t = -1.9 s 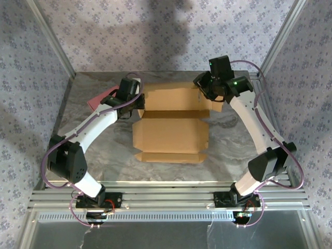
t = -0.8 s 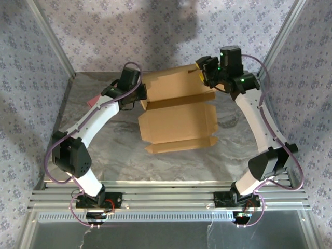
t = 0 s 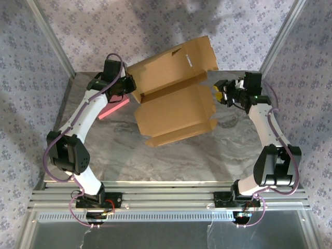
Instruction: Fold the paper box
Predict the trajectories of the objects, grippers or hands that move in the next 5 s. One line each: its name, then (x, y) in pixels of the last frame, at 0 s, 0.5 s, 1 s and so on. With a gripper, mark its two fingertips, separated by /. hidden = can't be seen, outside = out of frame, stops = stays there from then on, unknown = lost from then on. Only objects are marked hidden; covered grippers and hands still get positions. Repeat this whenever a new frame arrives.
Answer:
brown cardboard box: (173, 92) (173, 90) (172, 91) (171, 93) (172, 90) (173, 95) (173, 102) stops
robot's right gripper: (213, 86)/(215, 93) (201, 76)/(204, 84) (193, 77)/(196, 83) (194, 81)/(194, 81) (201, 76)/(207, 81) (195, 66)/(205, 70) (180, 67)/(190, 69) (189, 66)/(196, 68) (178, 71)/(190, 72) (176, 63)/(189, 64) (184, 63)/(194, 63)

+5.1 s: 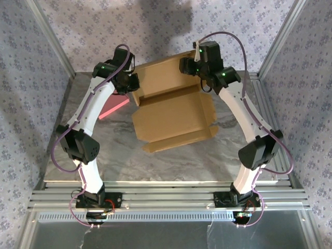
robot's right gripper: (183, 63)/(196, 63) (237, 55)/(244, 60) (217, 67)/(220, 71) (206, 67)/(208, 71) (199, 68)/(201, 72) (195, 70)/(199, 73) (193, 69)/(198, 72) (191, 70)/(197, 72) (190, 70)/(195, 73) (187, 73)/(196, 73) (188, 75)/(199, 74)

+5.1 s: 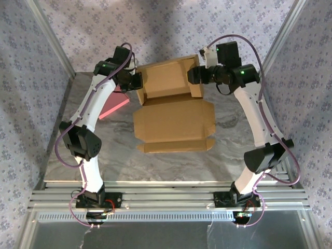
brown cardboard box: (174, 104) (177, 105) (180, 105) (181, 105) (182, 105) (181, 103) (181, 101) (180, 99) (181, 98) (181, 100) (178, 107)
robot's right gripper: (189, 76)/(200, 74) (196, 76)/(204, 73) (205, 73)/(206, 73) (206, 72)/(207, 71) (206, 71)/(207, 71) (194, 73)/(206, 69) (201, 74)/(214, 71) (201, 73)/(211, 71) (202, 68)/(203, 68) (203, 71)/(204, 71) (200, 79)/(201, 79)

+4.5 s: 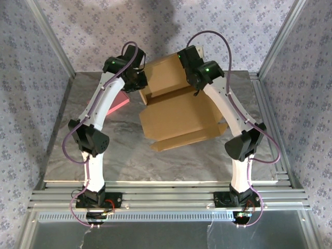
brown cardboard box: (181, 100) (178, 107) (176, 114) (174, 122) (178, 130) (178, 125) (173, 115) (170, 115) (157, 115) (146, 120) (150, 122)
robot's left gripper: (139, 87)/(140, 87) (136, 91)/(137, 91) (137, 100)/(138, 100) (137, 102)/(138, 101) (137, 105)/(147, 103) (132, 101)/(144, 96) (136, 131)/(149, 120) (149, 123)/(154, 120) (137, 114)/(138, 114) (136, 106)/(136, 106) (150, 116)/(150, 116)
robot's right gripper: (203, 71)/(204, 71) (200, 79)/(201, 79) (199, 92)/(200, 92) (199, 94)/(199, 94) (203, 111)/(204, 111) (214, 131)/(214, 132) (203, 130)/(203, 131) (199, 133)/(200, 134) (182, 114)/(193, 125) (187, 108)/(196, 115) (195, 95)/(204, 103)

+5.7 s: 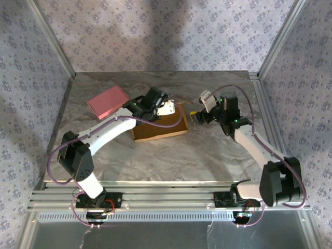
brown cardboard box: (159, 120) (160, 122) (160, 123) (163, 122) (164, 124) (164, 124) (164, 122) (162, 118) (161, 117) (160, 119) (160, 125)
robot's left gripper: (154, 107)/(154, 108) (155, 109)/(155, 110) (155, 105)/(157, 112) (119, 93)/(133, 102) (115, 118)/(127, 123) (122, 112)/(132, 118) (129, 110)/(132, 112) (131, 108)/(132, 108) (132, 104)/(132, 104) (132, 107)/(132, 107) (131, 115)/(131, 115)
robot's right gripper: (192, 113)/(203, 102) (186, 109)/(194, 98) (188, 105)/(188, 105) (192, 105)/(192, 105) (195, 107)/(195, 107) (194, 108)/(194, 108) (193, 105)/(194, 105) (190, 104)/(191, 104) (188, 103)/(189, 103) (187, 106)/(187, 106) (187, 113)/(187, 113)

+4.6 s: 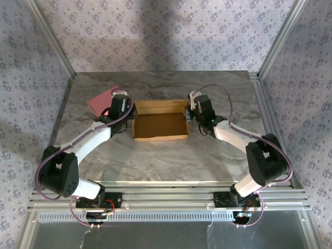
brown cardboard box: (160, 120) (160, 126) (158, 129) (158, 130) (158, 130) (158, 130) (158, 130) (158, 130) (158, 127) stops
robot's left gripper: (132, 109)/(132, 108) (131, 117)/(131, 117) (129, 121)/(130, 121) (127, 123)/(127, 123) (127, 123)/(127, 122) (127, 122)/(127, 122) (128, 122)/(128, 122) (129, 122)/(129, 122) (126, 133)/(130, 132) (111, 144)/(123, 139) (116, 125)/(127, 119)
robot's right gripper: (187, 107)/(187, 107) (186, 114)/(186, 114) (185, 118)/(186, 117) (184, 120)/(192, 118) (186, 122)/(196, 121) (193, 96)/(203, 102) (184, 105)/(192, 113) (180, 115)/(186, 120) (182, 123)/(186, 127) (182, 126)/(187, 129) (183, 127)/(188, 130)

